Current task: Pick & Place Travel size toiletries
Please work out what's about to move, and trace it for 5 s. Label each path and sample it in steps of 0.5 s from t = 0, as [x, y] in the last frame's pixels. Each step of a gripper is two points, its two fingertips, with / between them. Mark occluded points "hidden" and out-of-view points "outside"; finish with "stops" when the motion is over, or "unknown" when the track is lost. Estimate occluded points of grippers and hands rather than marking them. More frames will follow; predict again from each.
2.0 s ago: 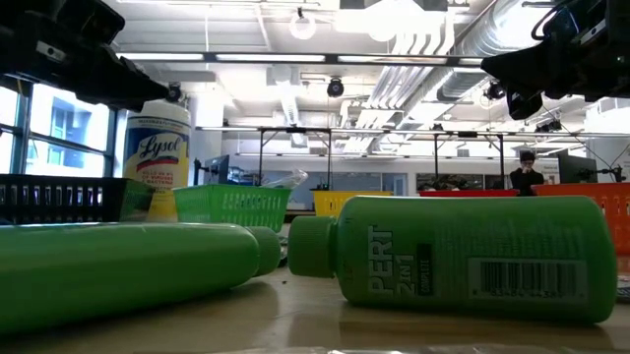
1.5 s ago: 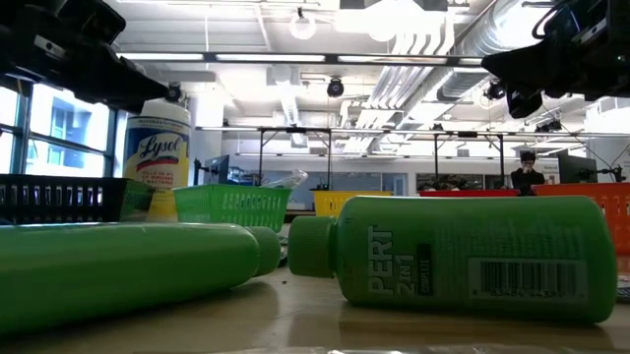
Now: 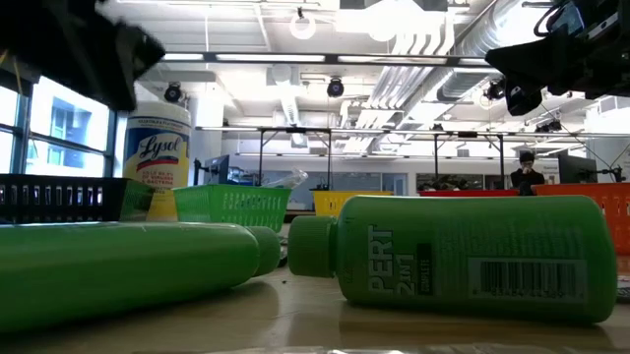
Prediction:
dark blue razor: hidden hidden hidden hidden hidden hidden hidden [189, 86] hidden [96, 2] [96, 10]
robot's left gripper: [144, 119]/[113, 112] [115, 204]/[67, 209] [120, 225]/[75, 237] [109, 230]/[66, 242] [97, 258]/[49, 274] [83, 264]/[64, 271] [83, 232]/[72, 234] [155, 113]/[150, 114] outside outside [106, 10]/[103, 9]

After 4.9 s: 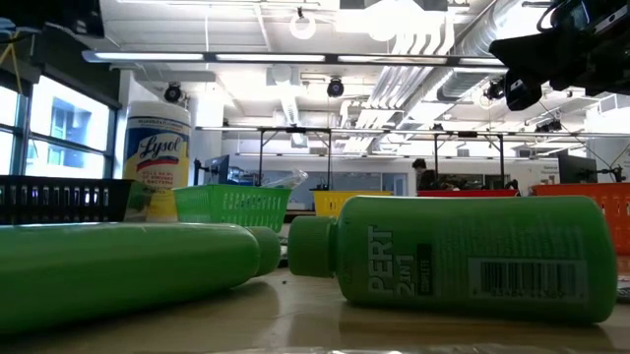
dark blue razor: [94, 5] [100, 29] [94, 34] [93, 35] [93, 35] [98, 31] hidden hidden [139, 42] [114, 84] [100, 135]
robot's left gripper: outside [104, 49]/[100, 49] [97, 55]/[93, 54] [97, 54]/[93, 54] [97, 54]/[92, 53] [99, 43]/[95, 42] [121, 10]/[119, 9] outside [135, 56]/[132, 58] [109, 98]/[106, 99] [102, 139]/[97, 141]

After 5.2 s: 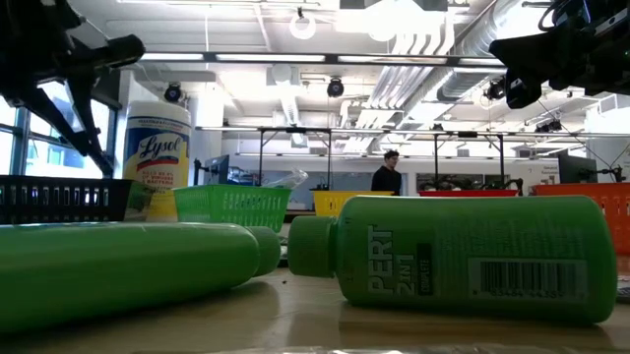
dark blue razor: [97, 157] [93, 167] [84, 177] [81, 181] hidden hidden hidden hidden hidden hidden hidden
robot's left gripper: [100, 149]/[96, 150] [112, 170]/[108, 171] [98, 178]/[94, 179] [97, 179]/[90, 181] [102, 173]/[80, 179] [132, 93]/[126, 94] [152, 28]/[152, 28] [165, 42]/[165, 42] [162, 85]/[162, 85] [157, 117]/[157, 117] [155, 118]/[155, 118]
robot's right gripper: [492, 48]/[491, 48] [492, 48]/[491, 48] [492, 48]/[491, 48] [492, 48]/[492, 48] [492, 48]/[492, 48] [492, 48]/[492, 48] [492, 50]/[492, 50] [492, 48]/[491, 48] [489, 52]/[488, 52] [481, 59]/[481, 59] [476, 67]/[476, 67]

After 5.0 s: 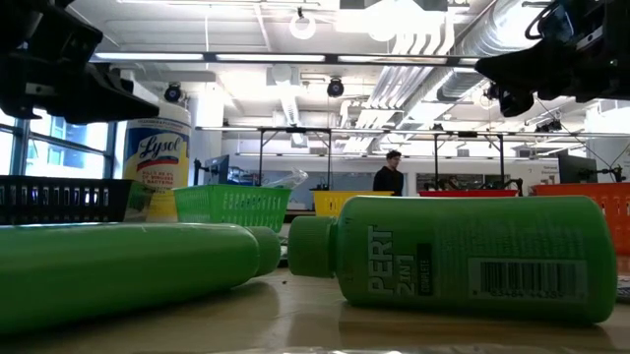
robot's left gripper: [155, 118]/[155, 118] [162, 100]/[162, 100] [163, 93]/[163, 93] [161, 87]/[161, 87] [161, 84]/[161, 84] [161, 85]/[161, 85] [160, 89]/[160, 89] [158, 98]/[158, 98] stops
robot's right gripper: [476, 67]/[476, 67] [470, 57]/[470, 57] [466, 64]/[466, 64] [463, 63]/[463, 63] [425, 59]/[425, 59] [326, 86]/[326, 86] [226, 108]/[226, 110] [212, 172]/[235, 196] [217, 198]/[240, 217] [229, 226]/[252, 237] [228, 241]/[250, 246]

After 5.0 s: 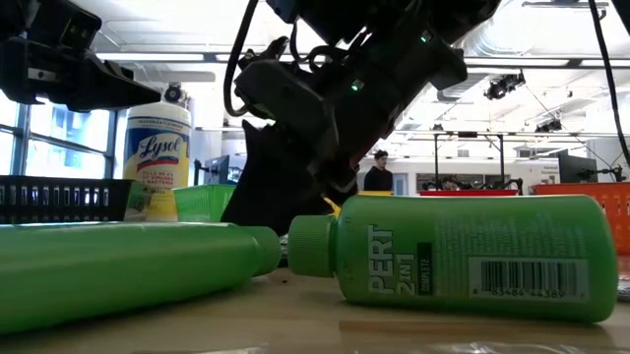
black comb in clear wrapper: [215, 252] [215, 250] [201, 193] [217, 42] hidden hidden hidden hidden hidden hidden hidden
robot's right gripper: [228, 241]/[250, 246] [241, 248]/[243, 249] [221, 163]/[221, 163] [238, 20]/[238, 21] outside outside outside [484, 42]/[484, 42] [441, 154]/[441, 154] [445, 202]/[445, 202] [448, 207]/[448, 207]

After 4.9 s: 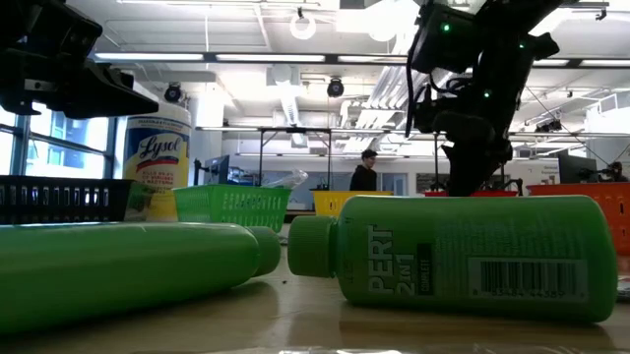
black comb in clear wrapper: hidden hidden hidden hidden hidden [407, 196] [414, 188] [424, 163] [439, 102] [472, 77] [496, 90]
robot's right gripper: [451, 208]/[451, 208] [441, 206]/[441, 206] [439, 199]/[443, 204] [463, 249]/[467, 247] [451, 245]/[451, 245] [419, 195]/[419, 195] [415, 173]/[415, 173] [430, 156]/[430, 156] [437, 81]/[437, 81] [470, 59]/[470, 59] [491, 75]/[491, 75]

